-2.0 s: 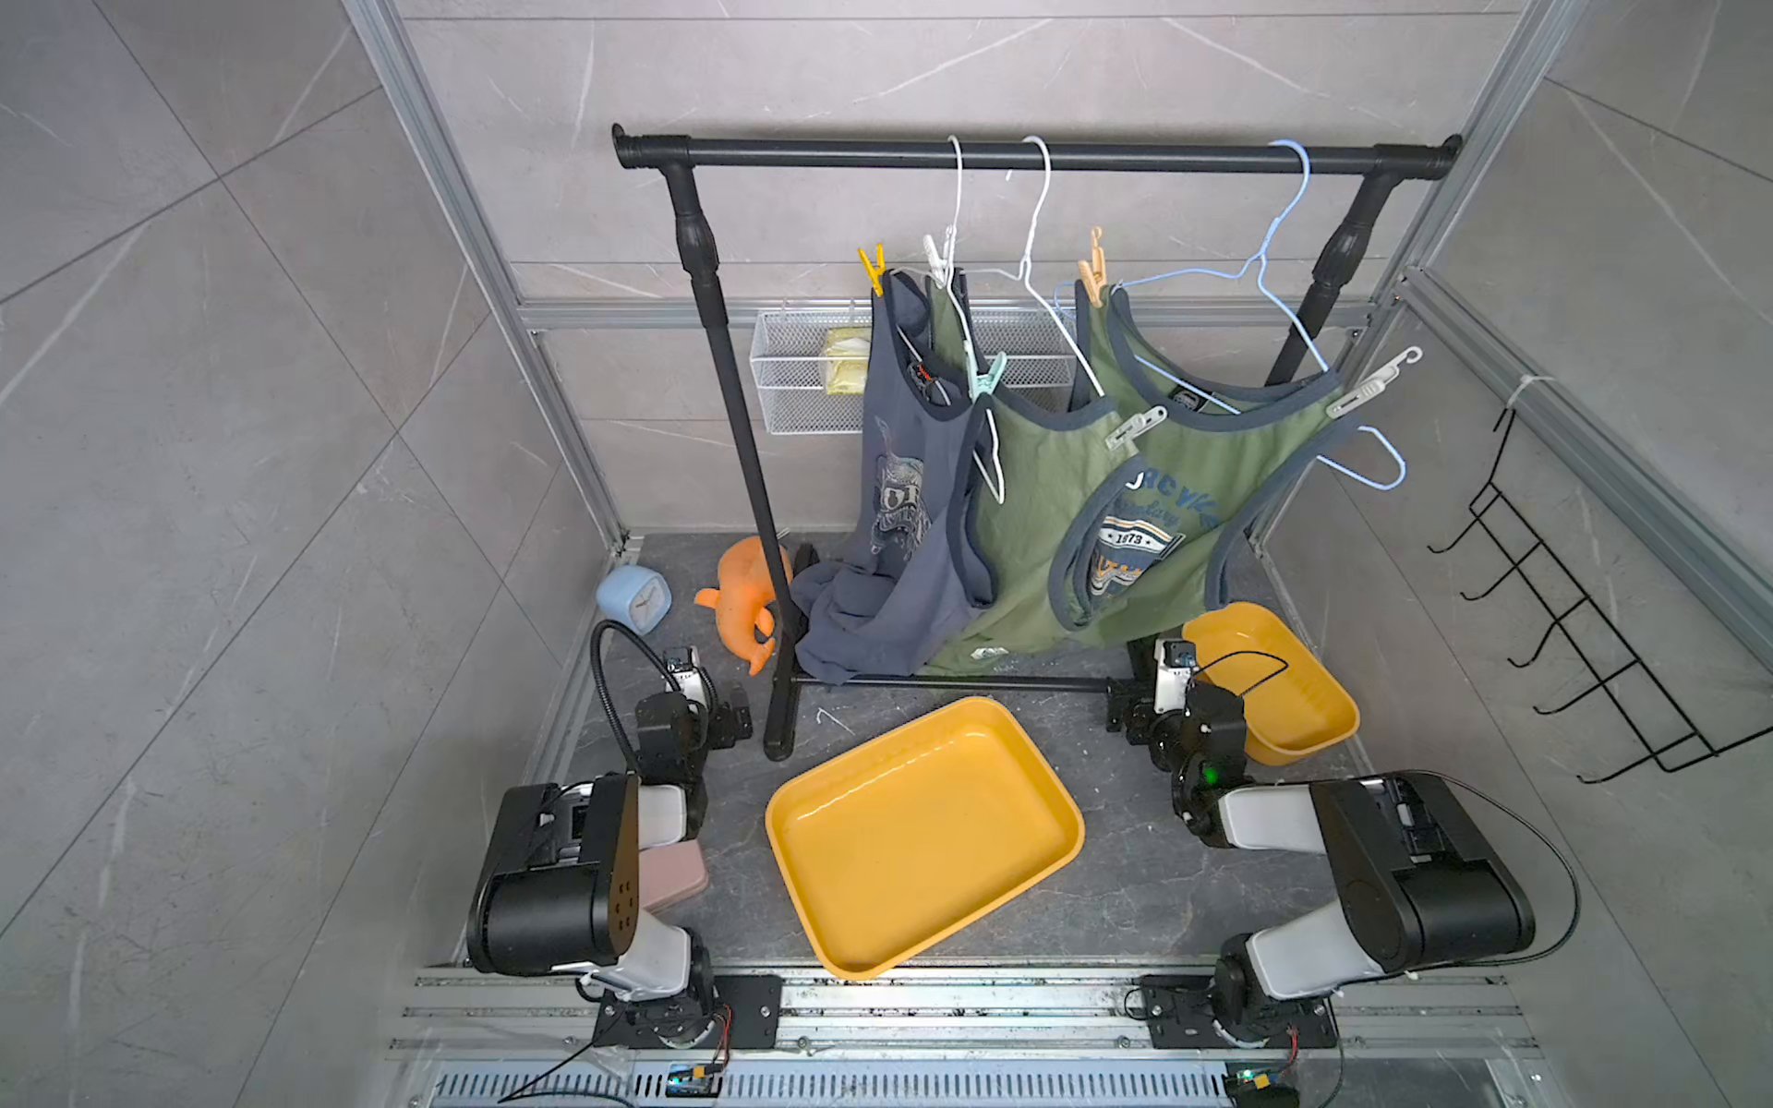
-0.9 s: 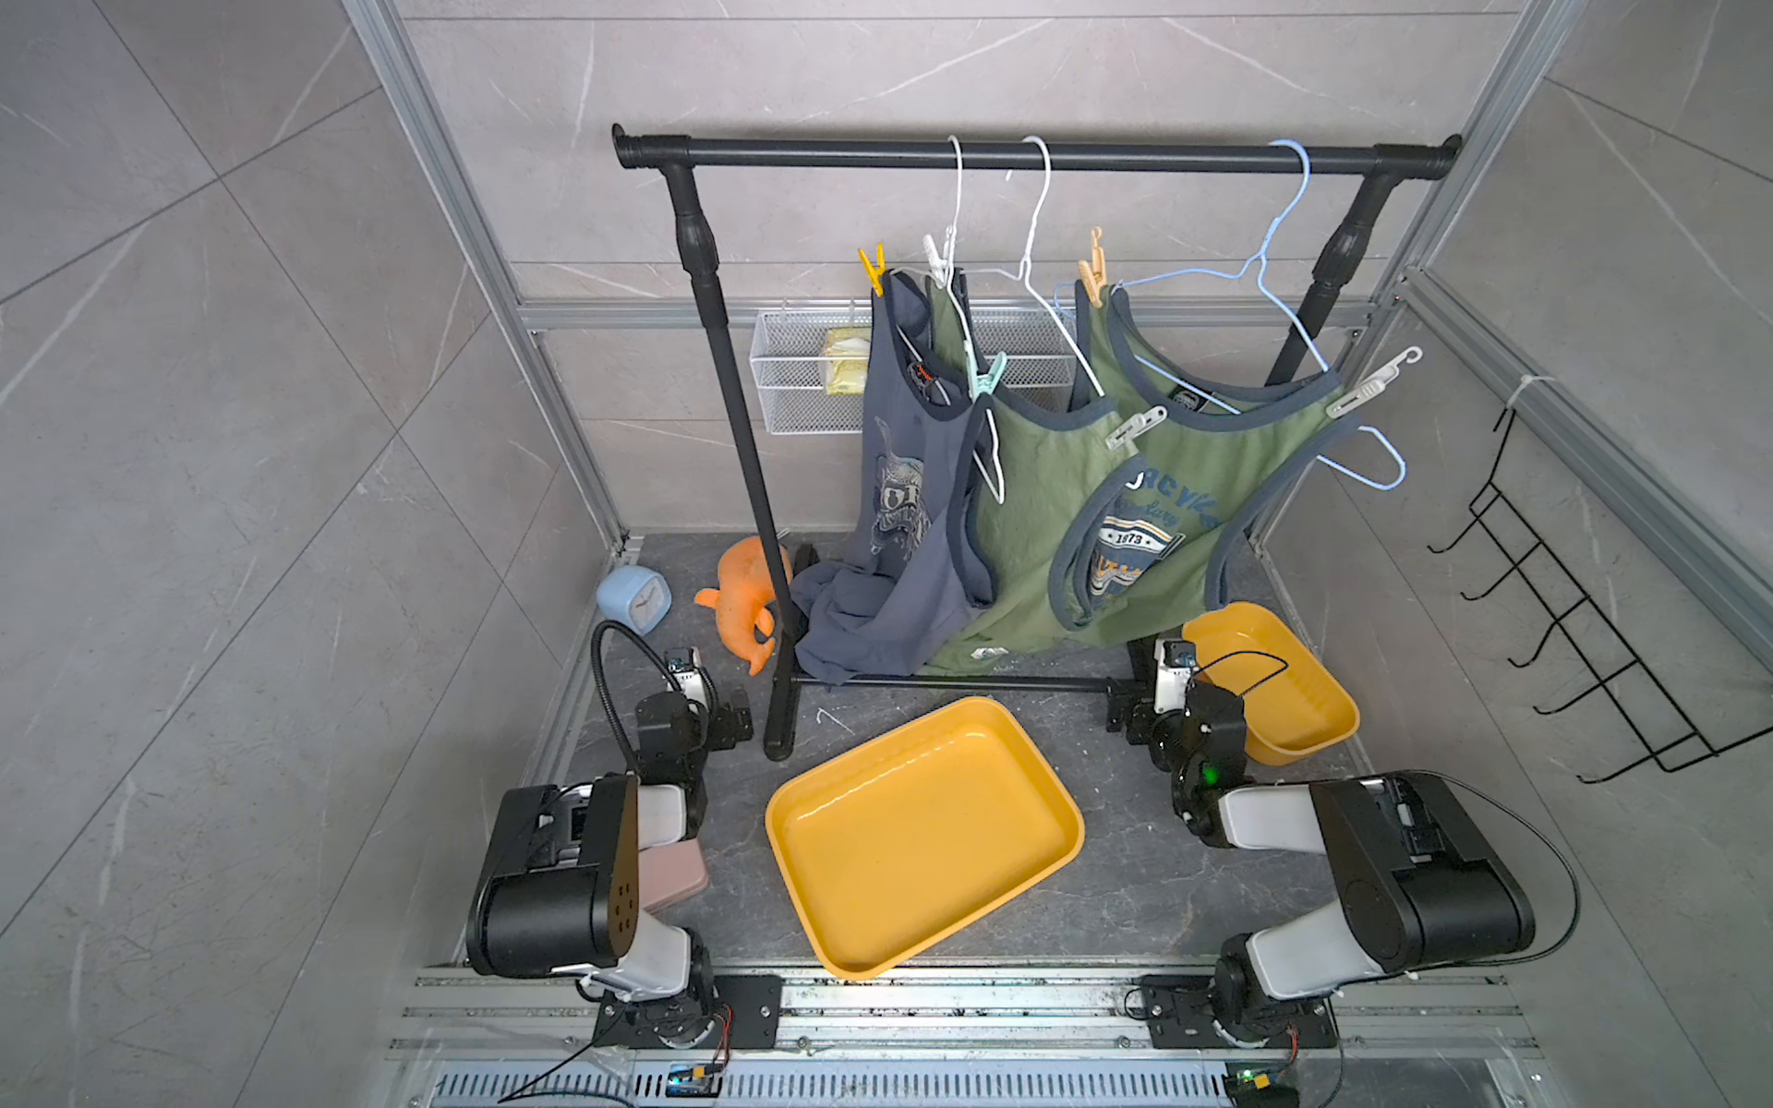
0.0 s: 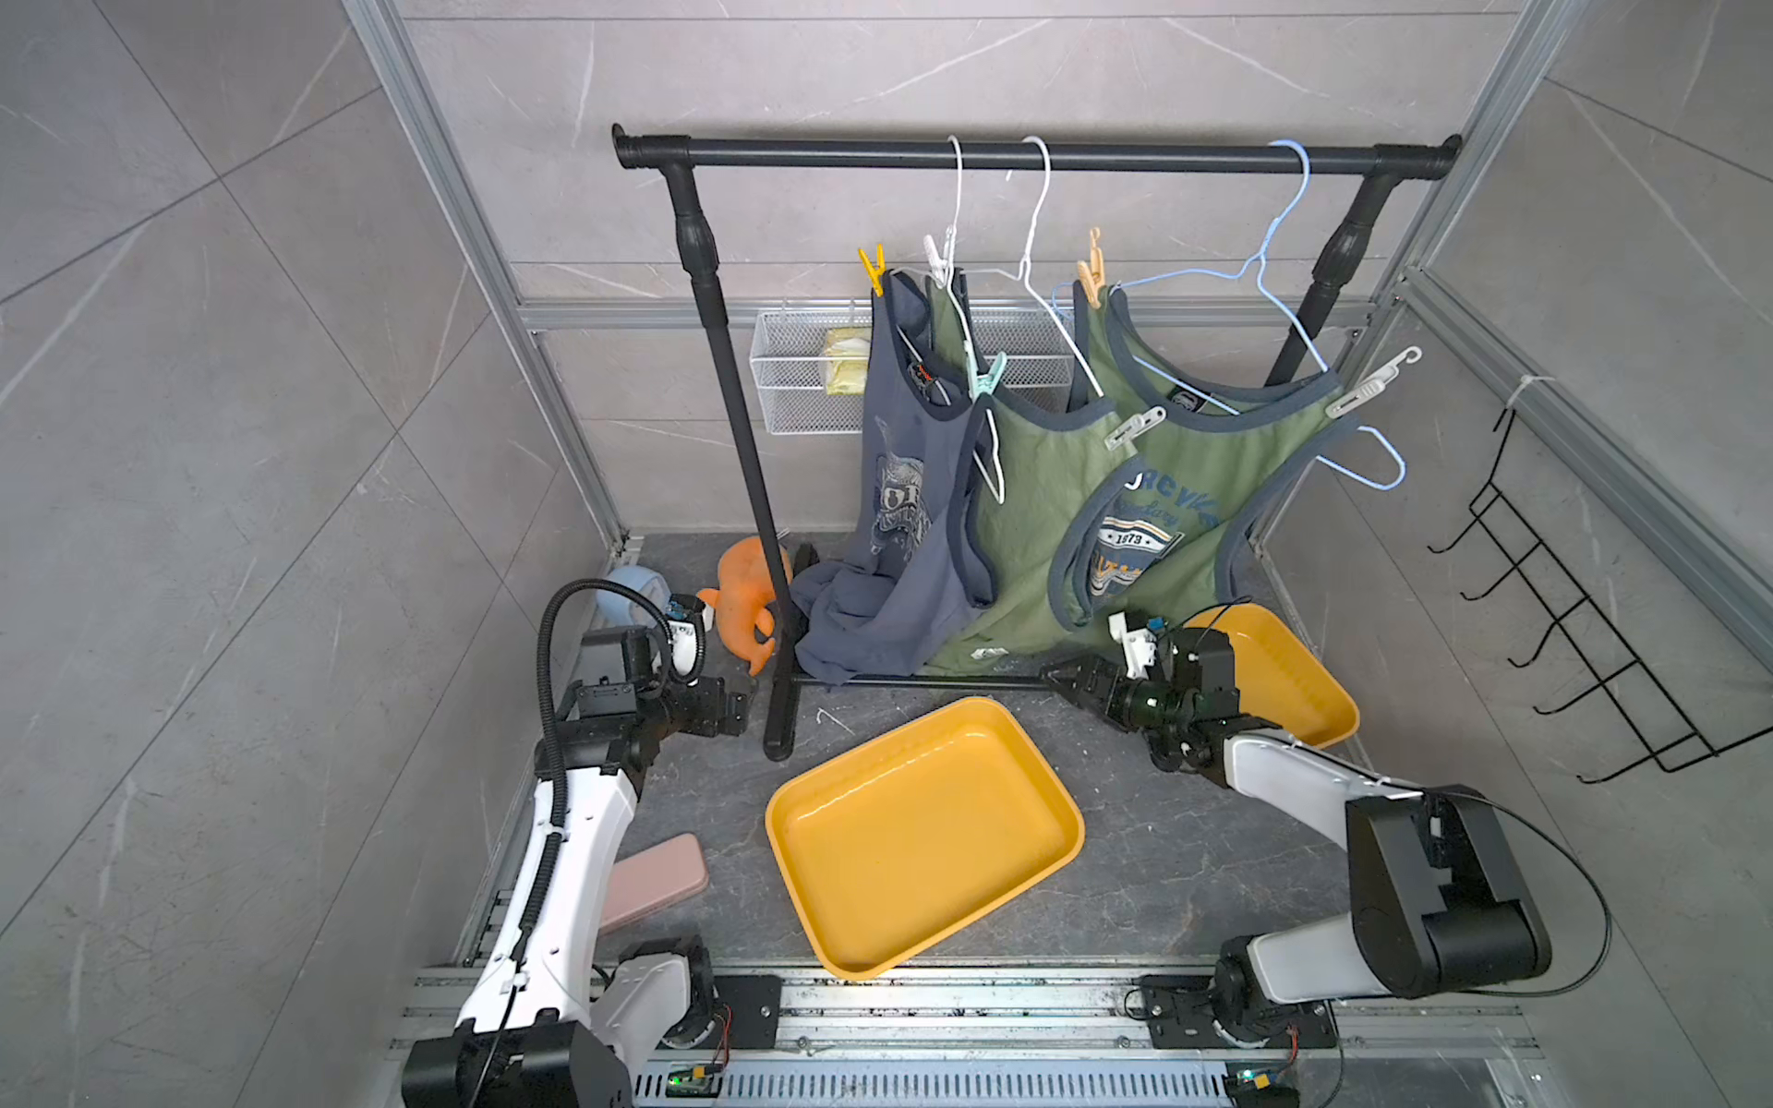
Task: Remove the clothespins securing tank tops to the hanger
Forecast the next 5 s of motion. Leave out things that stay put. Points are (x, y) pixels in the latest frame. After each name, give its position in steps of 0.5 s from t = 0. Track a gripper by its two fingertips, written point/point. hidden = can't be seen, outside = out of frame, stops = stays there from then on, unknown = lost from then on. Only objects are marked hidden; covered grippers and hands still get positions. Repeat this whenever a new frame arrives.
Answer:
white clothespin: (1374, 382) (1374, 382) (1374, 382) (1374, 382) (1374, 382) (1374, 382) (1366, 386) (1345, 395) (1324, 404) (1328, 393) (1332, 382)
peach clothespin: (1094, 269) (1094, 269) (1094, 269) (1094, 269) (1094, 269) (1094, 269) (1100, 267) (1115, 264) (1130, 260) (1144, 248) (1157, 236)
robot's left gripper: (684, 674)/(754, 685) (695, 677)/(762, 695) (703, 682)/(767, 703) (729, 684)/(786, 711) (724, 684)/(782, 717) (732, 687)/(788, 721) (735, 691)/(790, 726) (741, 689)/(795, 726) stops
robot's right gripper: (1042, 671)/(1071, 689) (1066, 672)/(1127, 671) (1138, 636)/(1204, 641) (1184, 564)/(1260, 571) (1307, 486)/(1421, 514) (1350, 445)/(1466, 477) (1293, 466)/(1388, 487) (1255, 500)/(1320, 502) (1237, 500)/(1272, 501) (1244, 485)/(1254, 485) (1253, 470)/(1254, 470)

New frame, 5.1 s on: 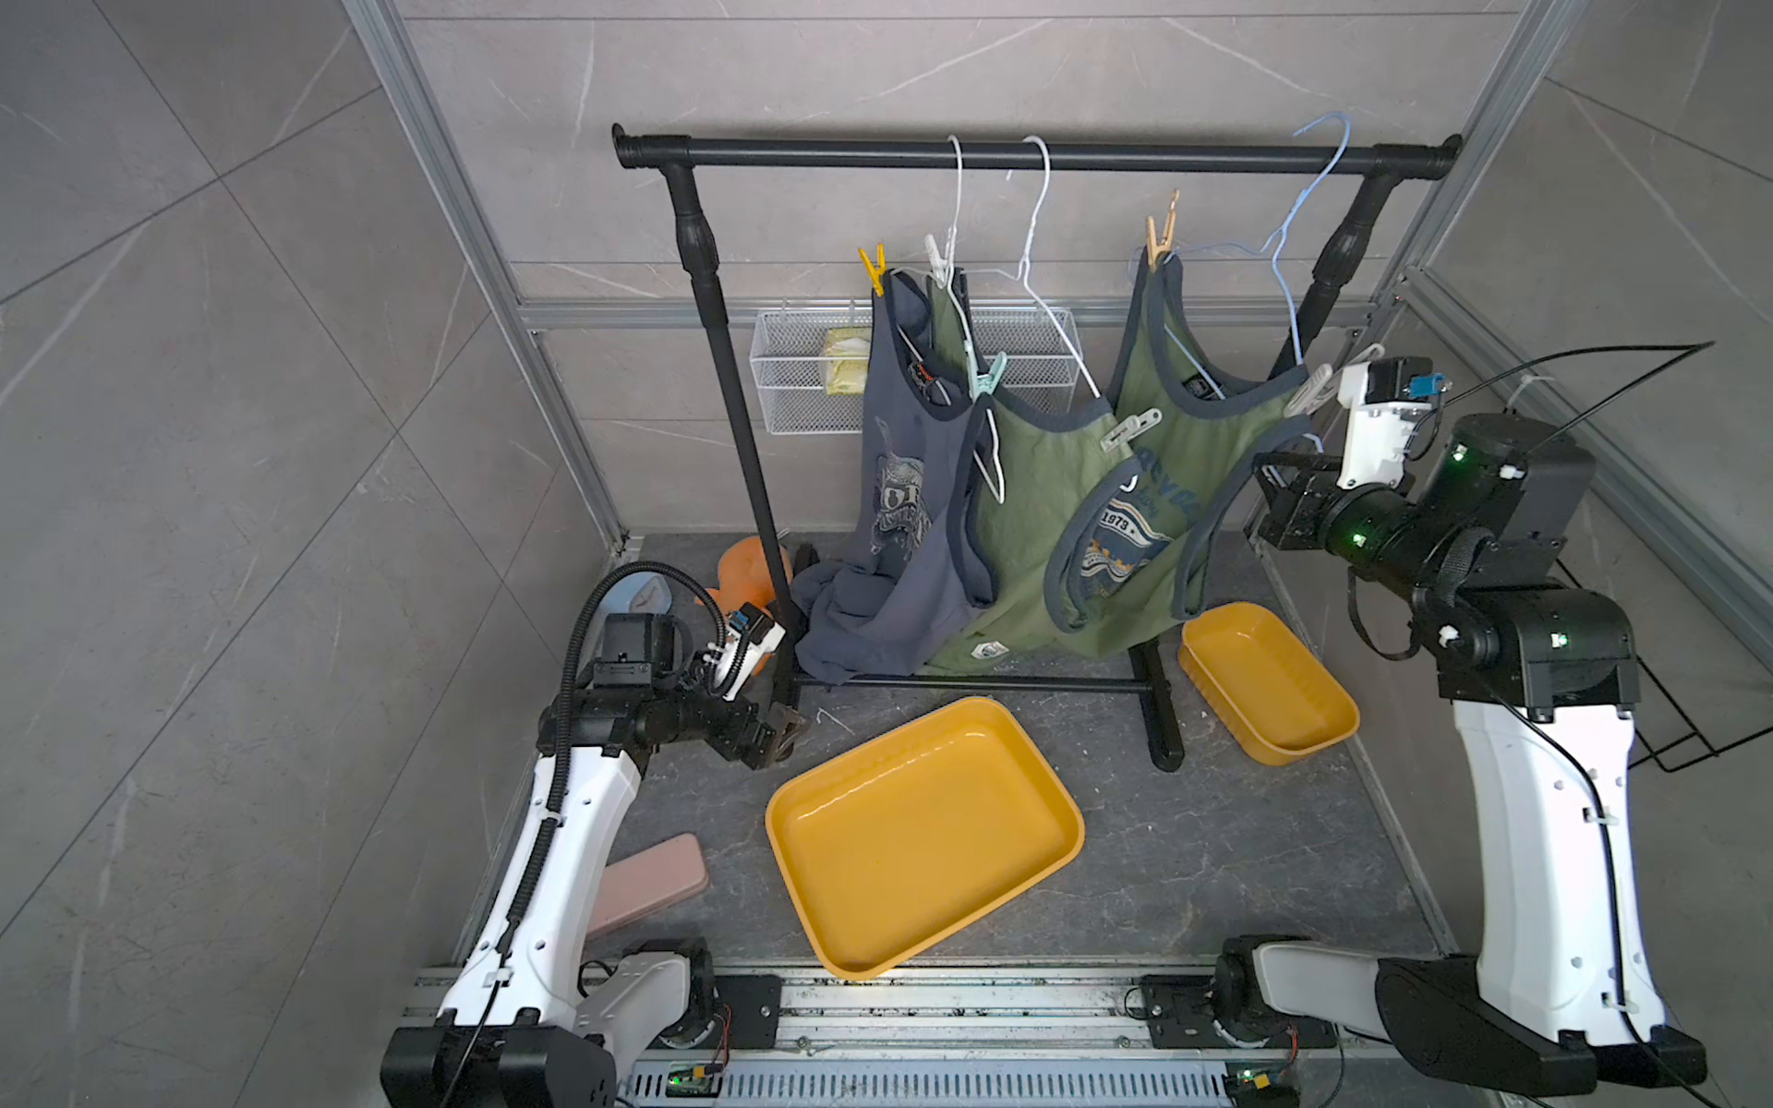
light blue wire hanger: (1260, 313) (1282, 286) (1292, 305) (1338, 299) (1388, 289) (1441, 280) (1521, 286) (1591, 289) (1521, 262) (1451, 235) (1378, 211)
green tank top with motorcycle print: (1166, 468) (1176, 451) (1180, 469) (1202, 475) (1228, 480) (1255, 486) (1289, 497) (1317, 507) (1247, 506) (1178, 505) (1113, 501)
white clothespin: (1333, 379) (1358, 374) (1372, 403) (1438, 413) (1513, 420) (1587, 431) (1669, 489) (1744, 542) (1730, 521) (1715, 501) (1692, 477)
peach clothespin: (1161, 233) (1171, 204) (1174, 220) (1207, 201) (1245, 177) (1284, 152) (1344, 109) (1391, 68) (1276, 45) (1160, 22) (1050, 1)
robot's left gripper: (754, 684)/(807, 723) (756, 679)/(808, 719) (761, 671)/(812, 714) (762, 664)/(814, 708) (763, 664)/(814, 708) (771, 671)/(821, 718) (779, 675)/(827, 725) (782, 673)/(830, 725) (779, 680)/(827, 734) (755, 718)/(802, 788) (746, 746)/(791, 822)
robot's right gripper: (1259, 460)/(1260, 460) (1270, 440)/(1271, 440) (1287, 479)/(1287, 479) (1303, 529)/(1304, 529) (1367, 519)/(1368, 519) (1424, 516)/(1425, 516) (1479, 521)/(1479, 521) (1547, 590)/(1547, 590) (1585, 671)/(1585, 670) (1507, 665)/(1507, 665) (1431, 566)/(1431, 566)

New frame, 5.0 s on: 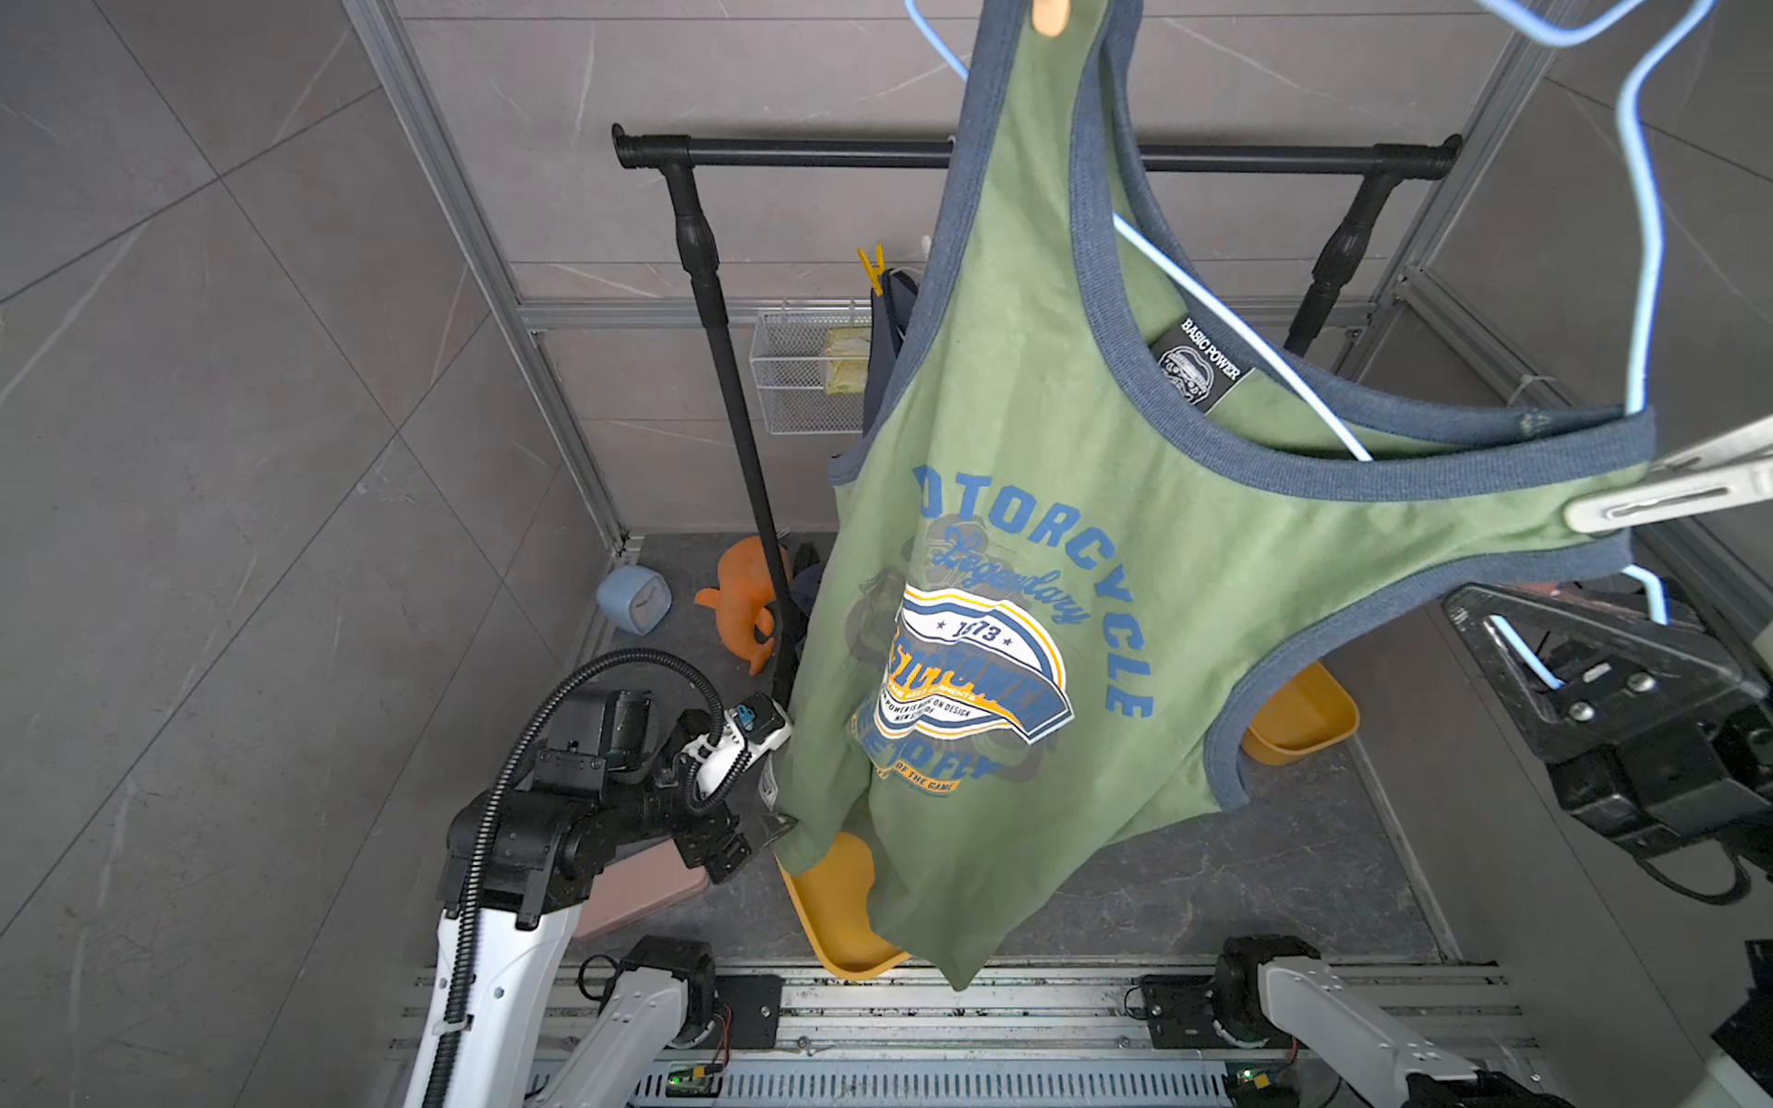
light blue wire hanger: (1385, 211) (1295, 257) (1245, 319) (1227, 361) (1227, 372) (1202, 382) (1193, 385) (1124, 396) (1028, 430) (908, 547) (861, 624)
green tank top with motorcycle print: (1114, 504) (1111, 488) (1087, 534) (1062, 584) (1075, 589) (1065, 600) (1061, 601) (1026, 617) (972, 649) (910, 714) (886, 752)
white clothespin: (1701, 482) (1569, 465) (1497, 509) (1473, 554) (1471, 573) (1443, 571) (1436, 573) (1367, 542) (1227, 506) (1072, 569) (1013, 629)
peach clothespin: (1053, 0) (1022, 42) (989, 118) (963, 181) (962, 199) (956, 228) (949, 234) (882, 278) (827, 353) (725, 521) (691, 619)
robot's left gripper: (746, 745)/(791, 820) (746, 758)/(789, 833) (743, 780)/(787, 846) (743, 770)/(792, 823) (747, 770)/(785, 813) (750, 749)/(780, 782) (738, 714)/(788, 765) (744, 693)/(792, 759) (755, 693)/(793, 780) (740, 592)/(796, 686) (771, 551)/(825, 628)
robot's right gripper: (1441, 572)/(1441, 571) (1357, 560)/(1357, 559) (1328, 620)/(1328, 620) (1296, 632)/(1296, 632) (1306, 655)/(1306, 655) (1288, 650)/(1288, 649) (1286, 652)/(1286, 651) (1249, 636)/(1249, 636) (1153, 599)/(1153, 599) (1049, 663)/(1049, 663) (1001, 744)/(1001, 743)

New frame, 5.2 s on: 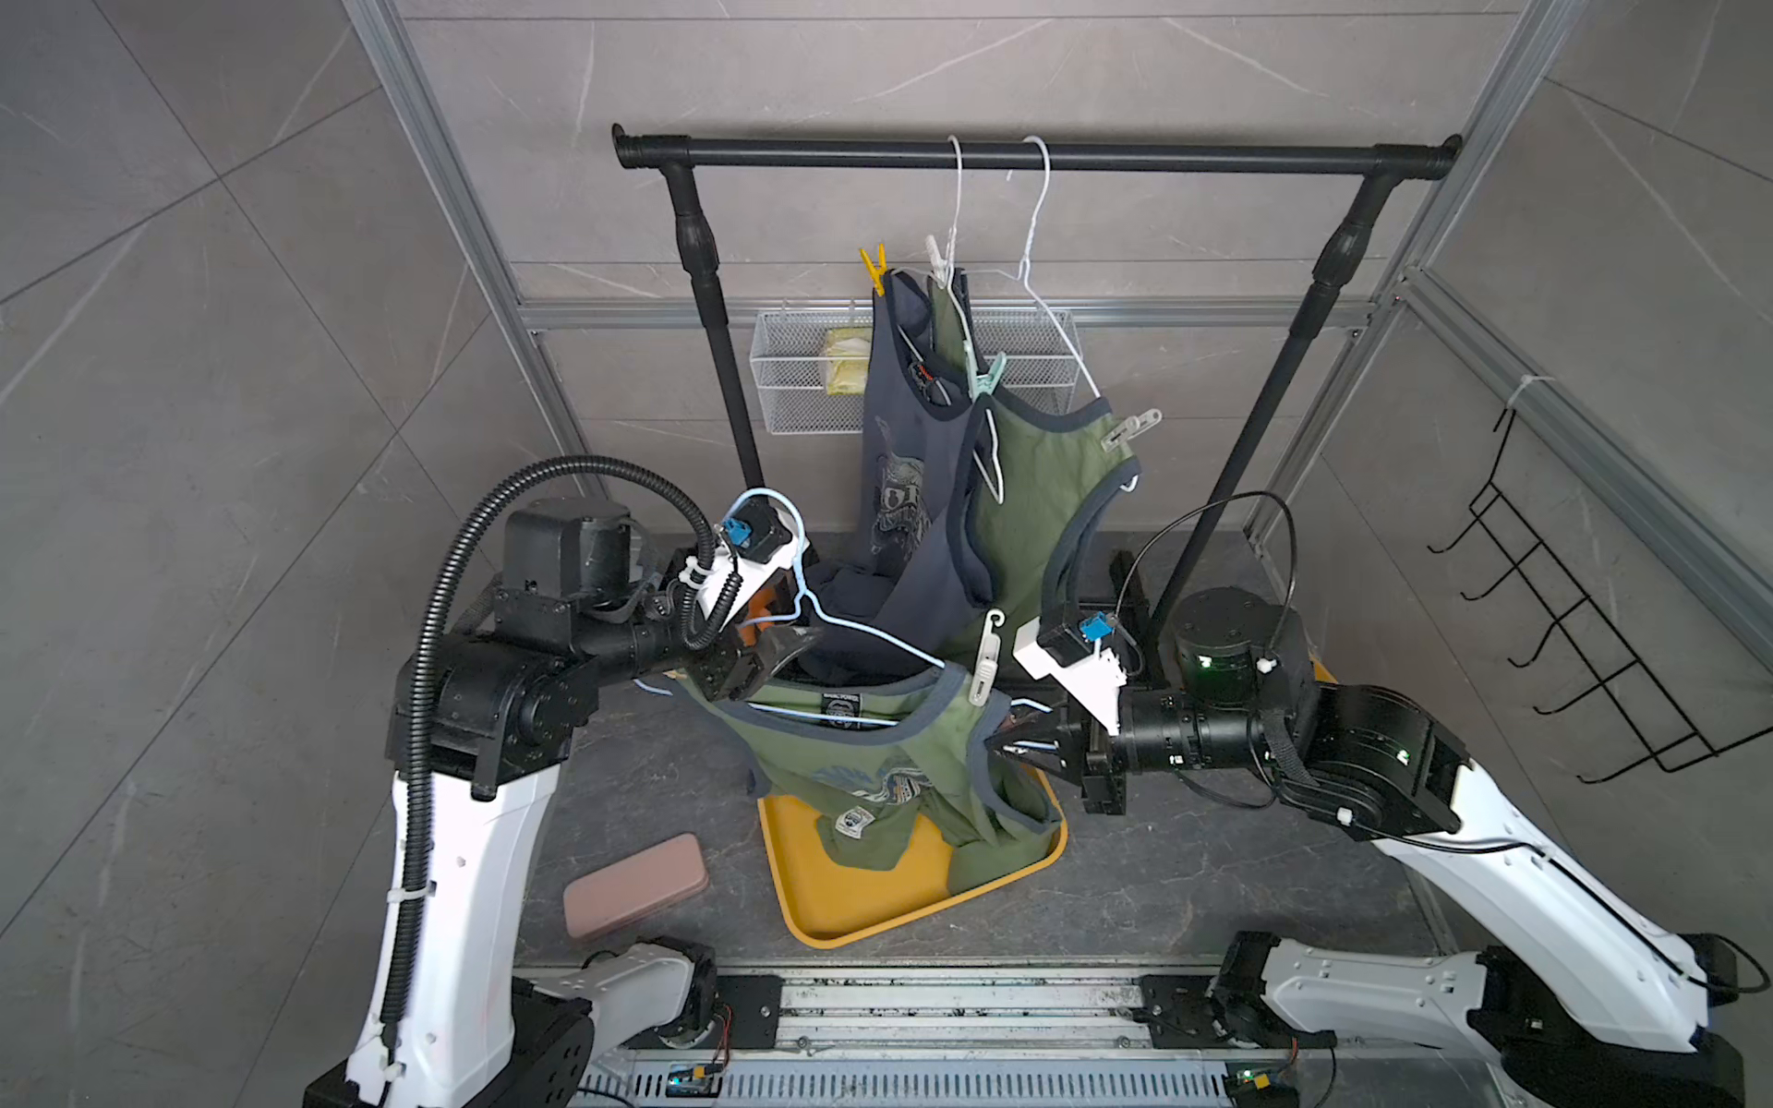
light blue wire hanger: (839, 659) (835, 673) (848, 674) (856, 685) (859, 706) (859, 718) (863, 725) (864, 728) (864, 714) (867, 700) (869, 686)
green tank top with motorcycle print: (876, 770) (873, 774) (874, 777) (879, 786) (885, 799) (884, 807) (884, 811) (884, 812) (886, 802) (888, 795) (889, 788)
white clothespin: (986, 656) (987, 658) (993, 661) (996, 671) (1000, 689) (1002, 706) (1003, 720) (1007, 736) (1018, 680) (1118, 670) (1231, 670)
peach clothespin: (676, 665) (666, 699) (681, 704) (690, 713) (693, 732) (688, 739) (687, 742) (687, 742) (694, 728) (700, 719) (706, 710)
robot's left gripper: (784, 575)/(821, 633) (803, 636)/(805, 639) (821, 649)/(822, 652) (829, 671)/(830, 675) (838, 703)/(839, 706) (834, 716)/(835, 720) (837, 720)/(838, 724) (838, 720)/(838, 723) (838, 710)/(839, 713) (842, 688)/(843, 692) (847, 679)/(847, 682)
robot's right gripper: (989, 741)/(989, 741) (983, 729)/(983, 728) (993, 734)/(1015, 699) (1034, 750)/(1056, 701) (988, 732)/(1011, 683) (993, 742)/(1010, 690) (992, 737)/(998, 689) (986, 736)/(986, 721) (992, 680)/(995, 672) (1132, 618)/(1141, 617) (1256, 657)/(1264, 662)

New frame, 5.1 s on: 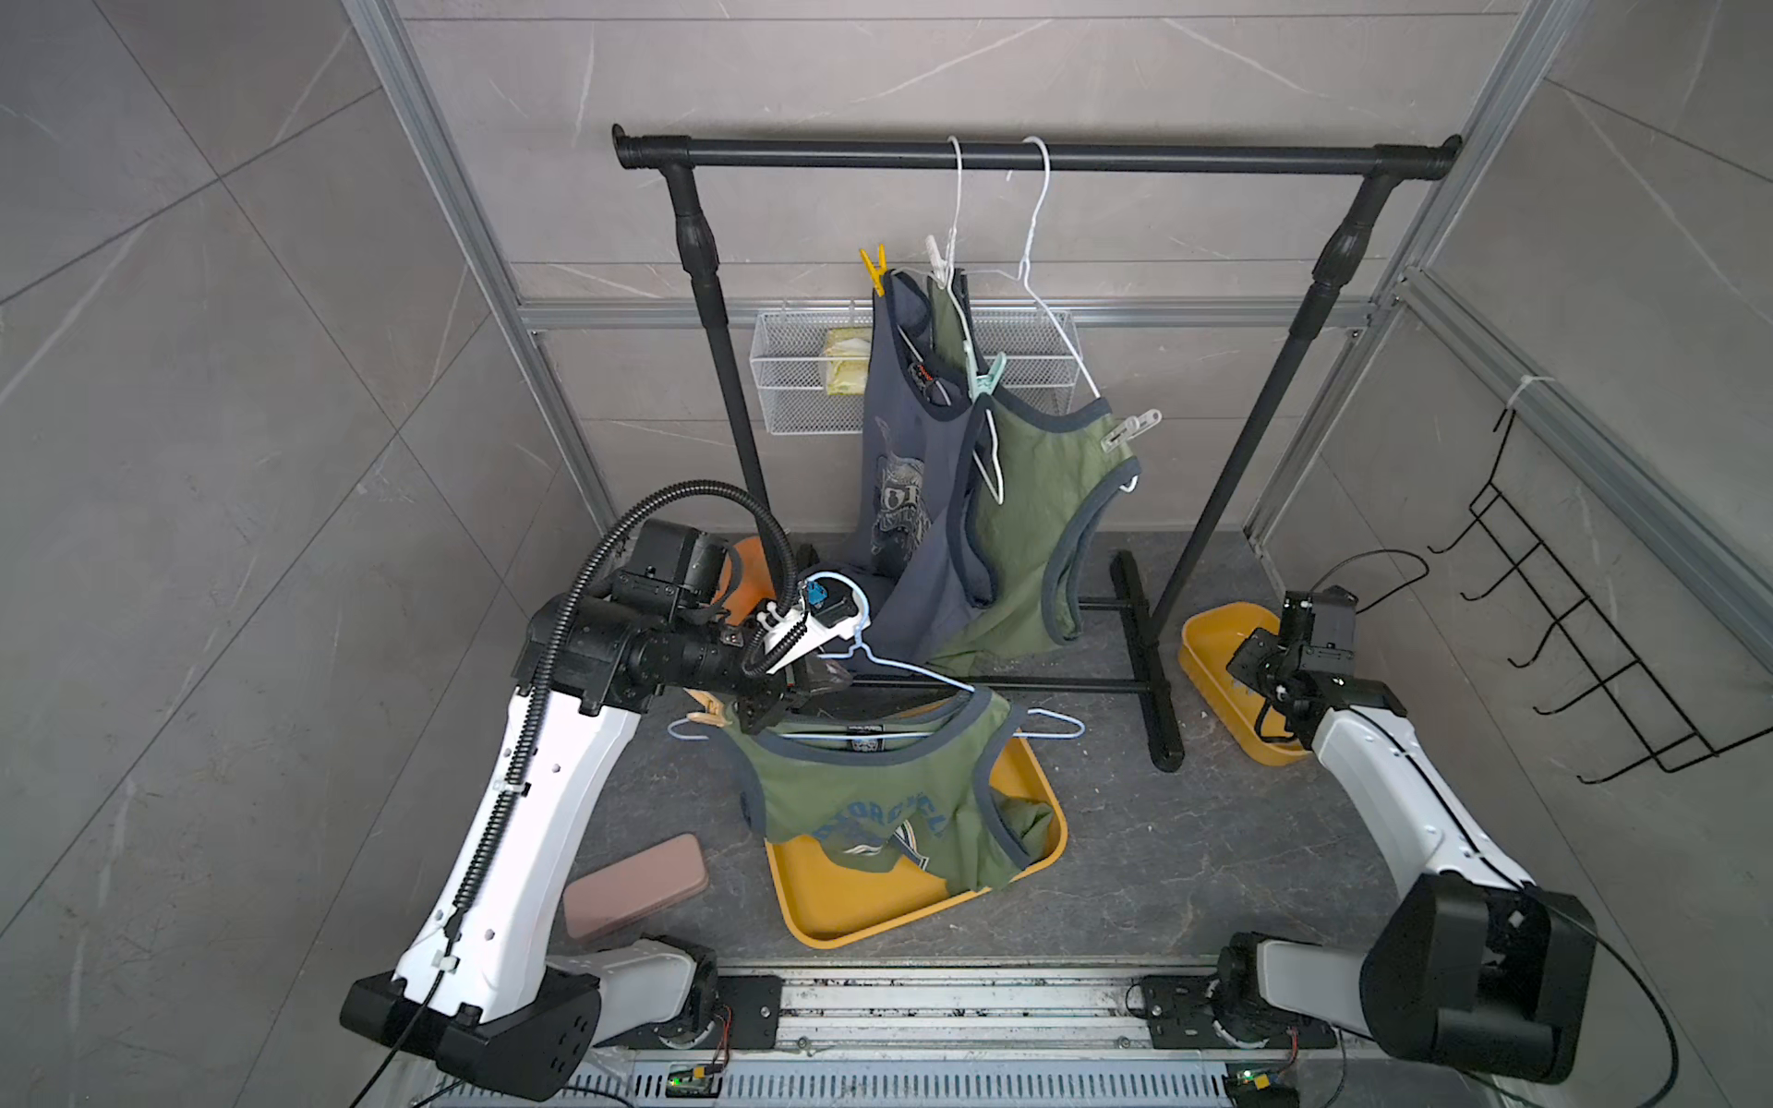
light blue wire hanger: (870, 684) (878, 680) (884, 680) (888, 683) (894, 686) (908, 694) (911, 698) (917, 704) (914, 706) (926, 692) (938, 688)
peach clothespin: (706, 709) (717, 701) (725, 700) (730, 701) (736, 703) (750, 706) (751, 712) (754, 715) (756, 701) (786, 677) (802, 658)
robot's left gripper: (847, 679)/(847, 682) (855, 674)/(856, 677) (860, 671)/(861, 674) (865, 677)/(866, 680) (869, 679)/(869, 682) (888, 688)/(888, 691) (889, 697)/(890, 700) (891, 702)/(891, 705) (889, 692)/(892, 712) (878, 659)/(891, 732) (858, 652)/(872, 732)
robot's right gripper: (1259, 657)/(1267, 662) (1269, 663)/(1277, 669) (1262, 671)/(1277, 683) (1251, 660)/(1277, 680) (1264, 647)/(1287, 667) (1058, 652)/(1080, 636) (940, 707)/(962, 668) (926, 707)/(934, 692) (926, 702)/(926, 702) (935, 682)/(935, 681) (947, 673)/(947, 672)

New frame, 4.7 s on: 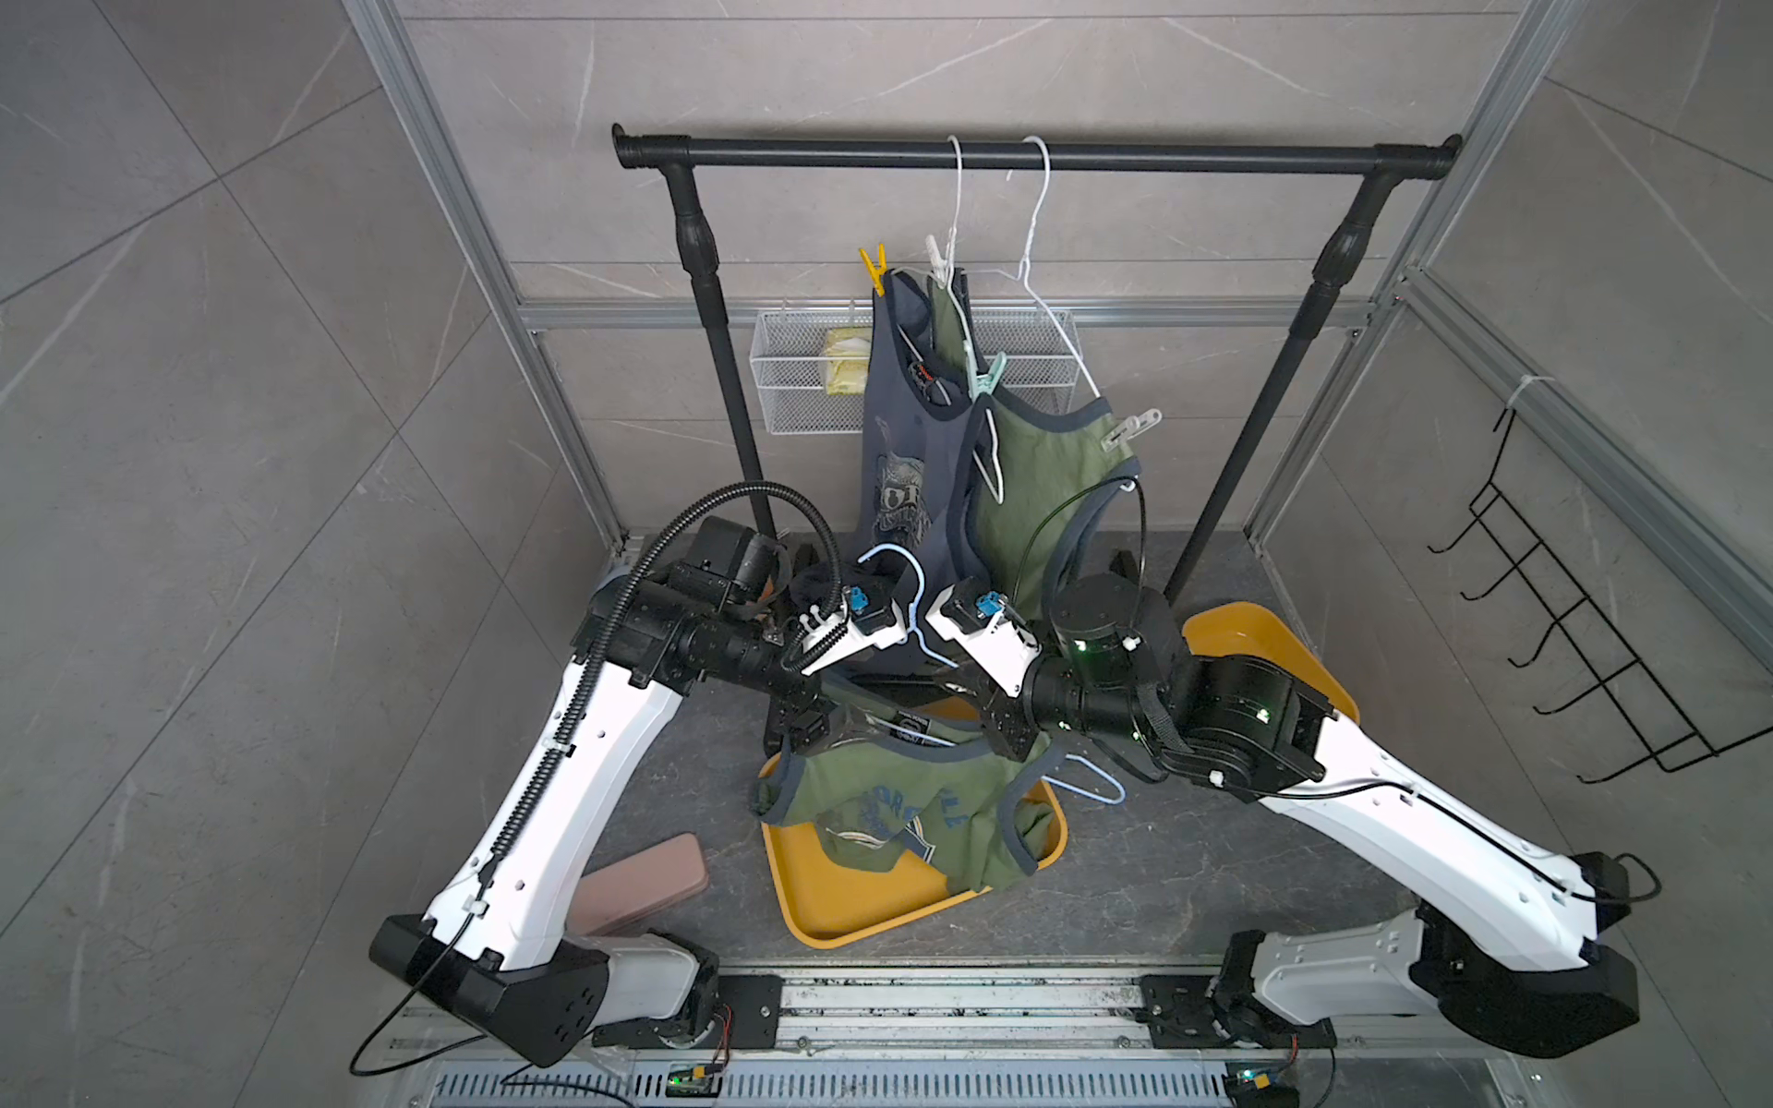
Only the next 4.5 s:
light blue wire hanger: (931, 687) (946, 692) (960, 701) (971, 711) (980, 712) (989, 706) (989, 702) (997, 690) (1002, 679) (1001, 673)
green tank top with motorcycle print: (906, 789) (910, 786) (916, 786) (925, 788) (932, 788) (939, 787) (941, 785) stops
robot's left gripper: (870, 657)/(883, 734) (849, 632)/(867, 713) (793, 571)/(832, 646) (816, 609)/(833, 687) (826, 639)/(832, 714) (829, 658)/(832, 724) (832, 677)/(832, 695) (831, 662)/(833, 703) (835, 652)/(835, 705) (830, 629)/(833, 683)
robot's right gripper: (938, 676)/(938, 676) (956, 678)/(956, 677) (977, 688)/(977, 688) (977, 712)/(977, 711) (988, 709)/(988, 708) (995, 706)/(995, 706) (992, 704)/(992, 704) (997, 697)/(997, 697) (1009, 683)/(1009, 683) (999, 682)/(999, 682)

